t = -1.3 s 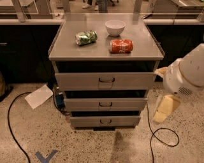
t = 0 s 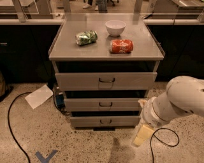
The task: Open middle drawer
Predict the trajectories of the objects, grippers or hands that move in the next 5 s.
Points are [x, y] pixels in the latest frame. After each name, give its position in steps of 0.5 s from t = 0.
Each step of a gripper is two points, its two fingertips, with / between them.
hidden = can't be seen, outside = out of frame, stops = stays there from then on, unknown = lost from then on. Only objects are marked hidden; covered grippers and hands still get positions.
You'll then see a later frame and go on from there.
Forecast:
robot gripper: [139, 101]/[135, 145] [131, 102]/[128, 145] [124, 101]/[119, 141] [120, 100]/[114, 134] [120, 101]/[112, 128] [117, 101]/[108, 127] [110, 99]/[100, 124] [109, 97]/[99, 121] [109, 95]/[97, 118] stops

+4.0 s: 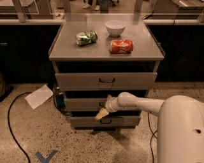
grey drawer with black handle: [106, 103] [106, 104] [106, 104] [106, 105] [106, 107] [106, 109] [106, 110] [106, 110] [106, 114] [106, 117] [106, 118]
robot gripper: [109, 95]/[97, 118] [109, 96]/[97, 119] [109, 96]/[98, 120] [108, 97]/[98, 121] [108, 99]/[97, 123] [107, 102]/[97, 126] [107, 104]/[97, 129] [107, 105]/[98, 131] [108, 109]/[99, 136] [109, 113]/[101, 139] [111, 118]/[102, 146]

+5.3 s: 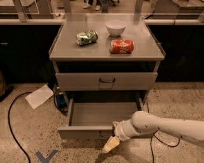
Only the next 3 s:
grey drawer with black handle: [106, 119] [106, 119] [106, 121] [106, 121] [106, 123] [107, 126] [107, 129]
robot gripper: [113, 123]/[105, 151] [114, 123]/[105, 152] [115, 126]/[106, 156] [115, 127]/[106, 158] [116, 131]/[107, 159] [118, 137]/[110, 161] [120, 143]/[112, 162]

